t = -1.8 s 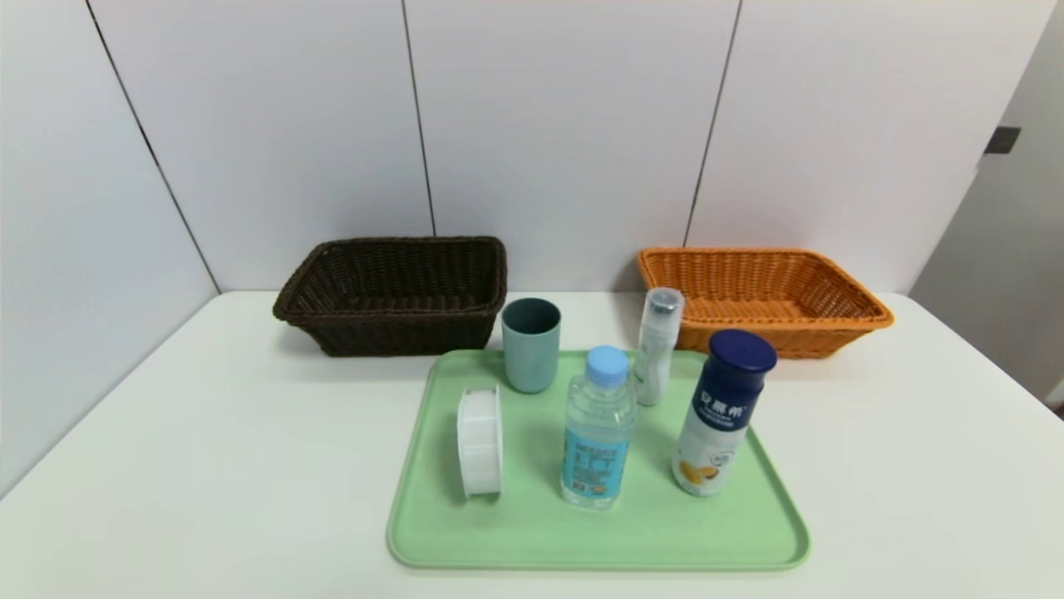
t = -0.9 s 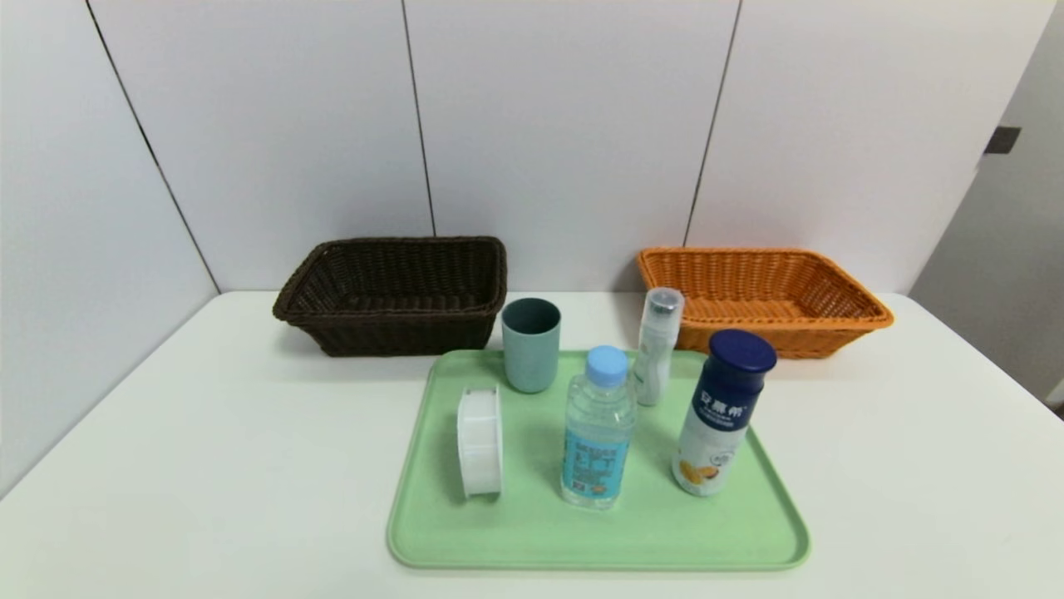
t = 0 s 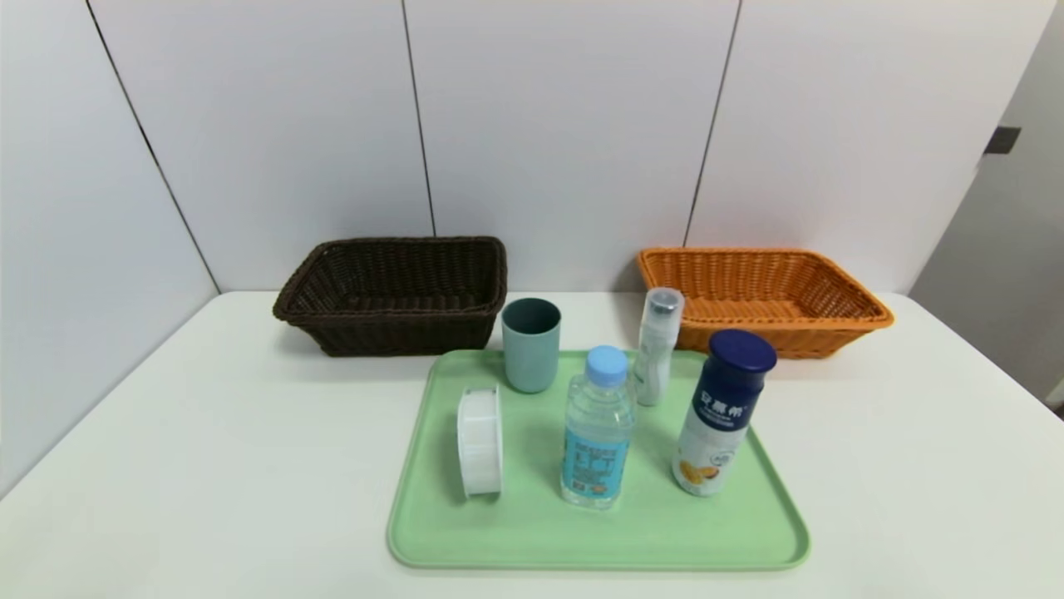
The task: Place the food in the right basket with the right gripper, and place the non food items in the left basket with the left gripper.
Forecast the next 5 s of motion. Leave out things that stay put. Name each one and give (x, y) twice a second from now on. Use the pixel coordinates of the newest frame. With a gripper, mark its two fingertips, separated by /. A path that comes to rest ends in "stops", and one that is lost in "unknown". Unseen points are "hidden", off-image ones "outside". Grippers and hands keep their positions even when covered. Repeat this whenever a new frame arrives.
yogurt bottle with navy cap: (721, 413) (721, 413) (721, 413) (721, 413) (721, 413) (721, 413) (721, 413) (721, 413) (721, 413) (727, 398) (733, 379)
robot's left gripper: outside outside/(66, 345) outside/(111, 379) outside/(109, 409) outside/(99, 416) outside/(89, 419) outside/(77, 418) outside/(76, 421) outside/(78, 427) outside/(80, 432) outside/(88, 441)
robot's right gripper: outside outside (939, 444)/(1024, 387) (847, 477)/(917, 410) (814, 493)/(880, 426) (773, 480)/(834, 422) (732, 441)/(793, 391) (675, 422)/(736, 374) (666, 421)/(725, 380) (684, 403)/(714, 384) (687, 394)/(717, 375)

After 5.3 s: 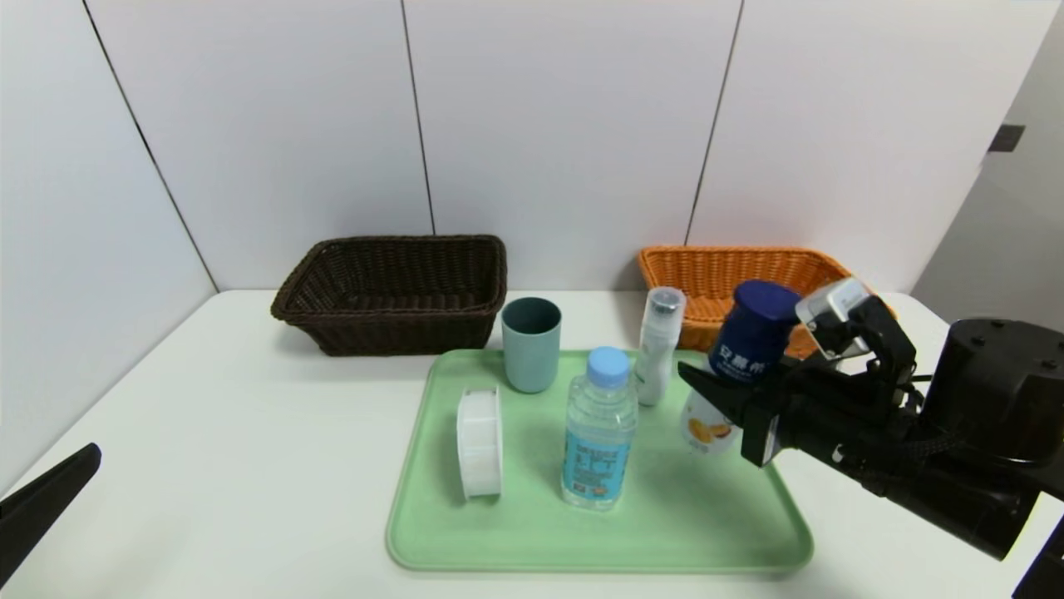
yogurt bottle with navy cap: (738, 366) (798, 255) (847, 163) (831, 201) (815, 240) (815, 245) (815, 250) (815, 254) (817, 257) stops
robot's right gripper: (696, 353)/(728, 335) (765, 202)/(802, 193) (815, 162)/(852, 158) (815, 199)/(848, 196) (793, 234)/(824, 233) (794, 249)/(824, 249) (796, 243)/(827, 243) (795, 247)/(826, 247) (792, 251)/(834, 251) (785, 242)/(844, 242) (800, 237)/(870, 236)

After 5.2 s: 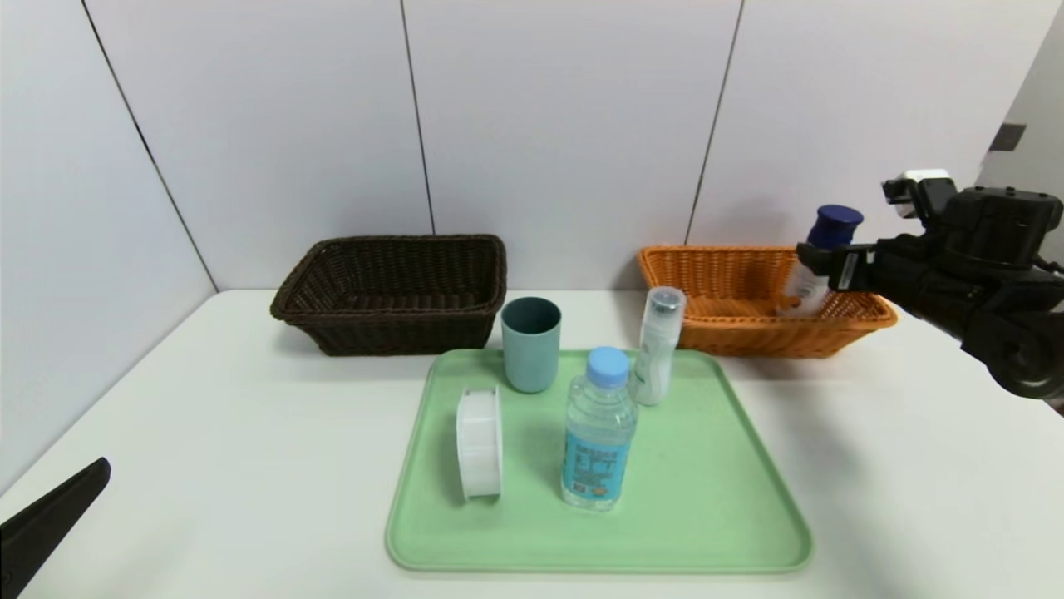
robot's left gripper: outside/(104, 462) outside/(106, 465) (4, 447)/(117, 486) (0, 450)/(113, 490) outside/(112, 489) outside/(111, 489) outside/(110, 488) outside/(110, 488) outside/(108, 488) stops
robot's right gripper: (815, 245)/(892, 243) (868, 236)/(966, 232) (818, 318)/(912, 288) (770, 457)/(840, 379) (729, 528)/(768, 419) (668, 474)/(712, 389) (620, 450)/(665, 378) (580, 439)/(624, 372) (561, 447)/(605, 378) (562, 421)/(596, 372) (572, 419)/(594, 387)

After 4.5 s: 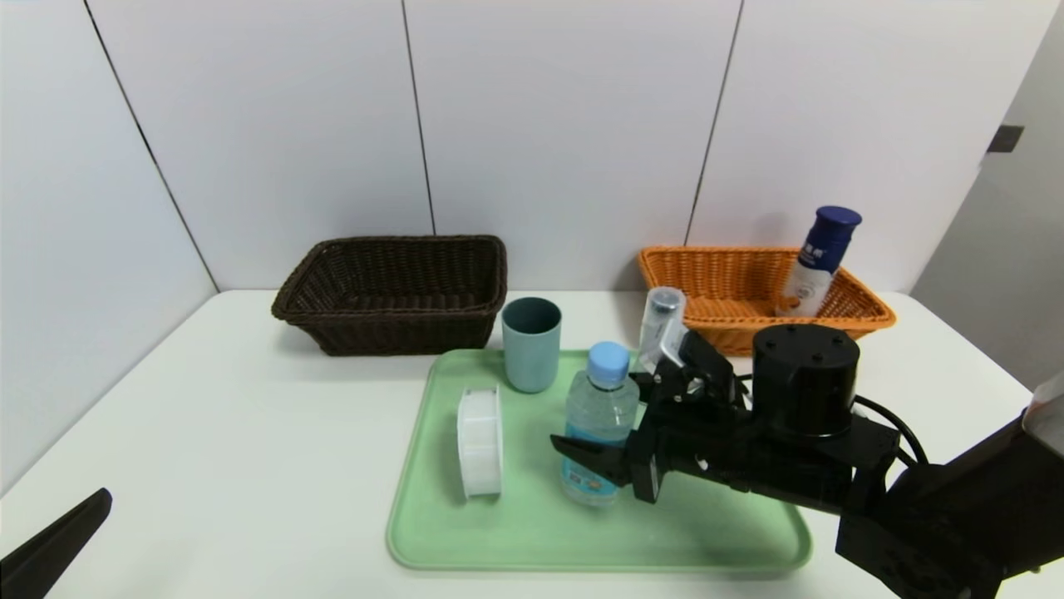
water bottle with blue label: (598, 426) (603, 416) (608, 406) (644, 290) (751, 168) (768, 171) (770, 195) (768, 217) (753, 236) (748, 253) (737, 264)
robot's left gripper: outside/(104, 492) outside/(100, 492) outside/(101, 493) outside/(102, 493) outside/(104, 486) (24, 338)/(135, 369) (68, 302)/(173, 325) (80, 306)/(183, 329) (106, 299)/(204, 315) (111, 302)/(208, 318) (114, 306)/(210, 321)
robot's right gripper: (561, 424)/(597, 372) (571, 419)/(594, 387) (573, 402)/(596, 370) (605, 279)/(634, 255) (718, 149)/(751, 138) (735, 145)/(769, 135) (747, 166)/(782, 160) (748, 212)/(783, 208) (737, 228)/(770, 225) (733, 245)/(766, 242) (726, 241)/(772, 238)

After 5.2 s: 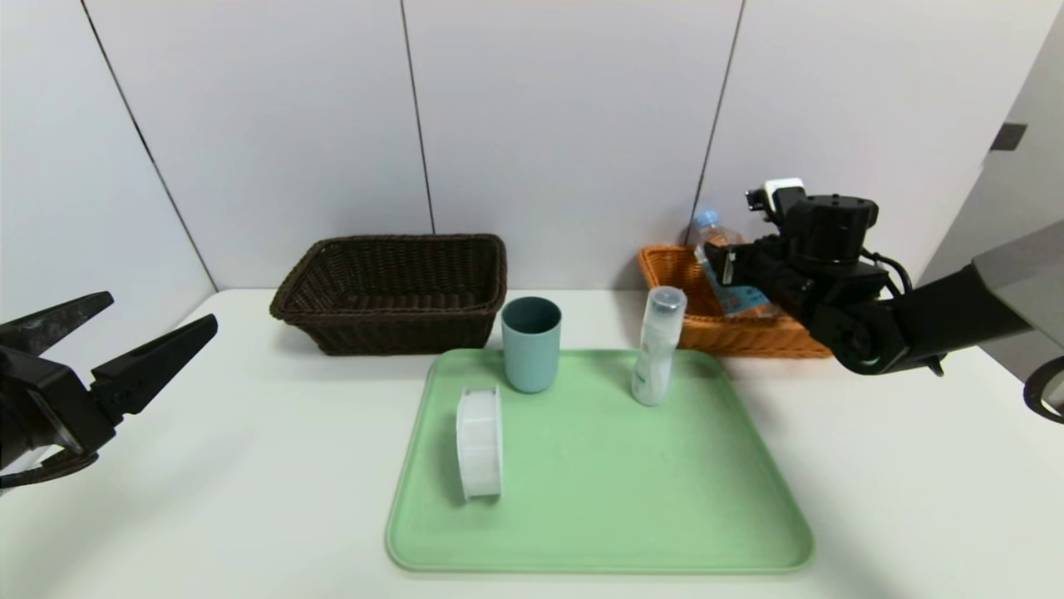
water bottle with blue label: (731, 268) (742, 299) (735, 301) stops
robot's left gripper: (114, 305)/(210, 321) (113, 305)/(210, 321) (111, 306)/(208, 322) (105, 309)/(203, 326) (103, 308)/(202, 325) (102, 305)/(201, 323) (104, 308)/(203, 327) (139, 320)/(231, 340) (136, 319)/(229, 341) (130, 325)/(223, 348) (126, 323)/(220, 346)
robot's right gripper: (722, 241)/(776, 238) (717, 229)/(782, 225) (701, 179)/(777, 172) (723, 178)/(811, 168) (757, 281)/(852, 259) (756, 387)/(845, 353) (683, 368)/(765, 336) (648, 377)/(724, 347) (631, 364)/(704, 338) (630, 358)/(703, 336) (637, 352)/(693, 336)

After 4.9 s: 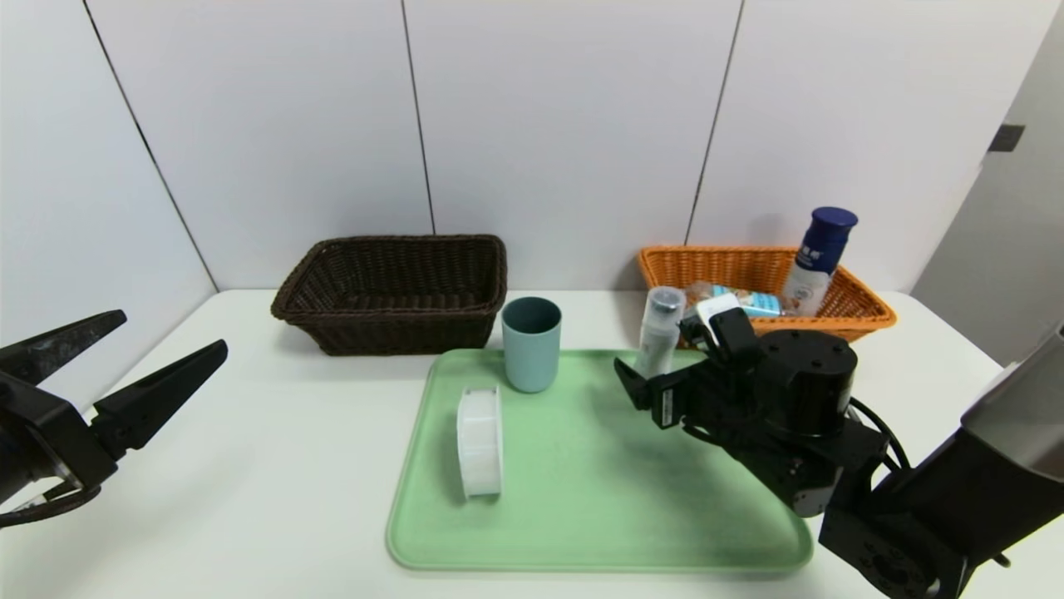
slim white spray bottle: (657, 346) (657, 346) (655, 341) (643, 255) (599, 162) (498, 140) (437, 235) (440, 260) (438, 270) (420, 298) (416, 304)
robot's left gripper: (128, 324)/(221, 347) (126, 323)/(220, 346) (126, 322)/(220, 346) (126, 324)/(221, 348) (122, 324)/(217, 348) (119, 325)/(214, 350) (118, 337)/(213, 363) (112, 345)/(208, 372) (110, 343)/(206, 370) (107, 338)/(204, 366) (99, 322)/(197, 349)
robot's right gripper: (630, 354)/(700, 333) (653, 350)/(678, 343) (651, 347)/(674, 340) (643, 284)/(669, 277) (604, 156)/(632, 149) (482, 139)/(508, 131) (428, 244)/(450, 233) (439, 260)/(459, 248) (436, 255)/(470, 236) (429, 242)/(483, 214) (491, 164)/(558, 131)

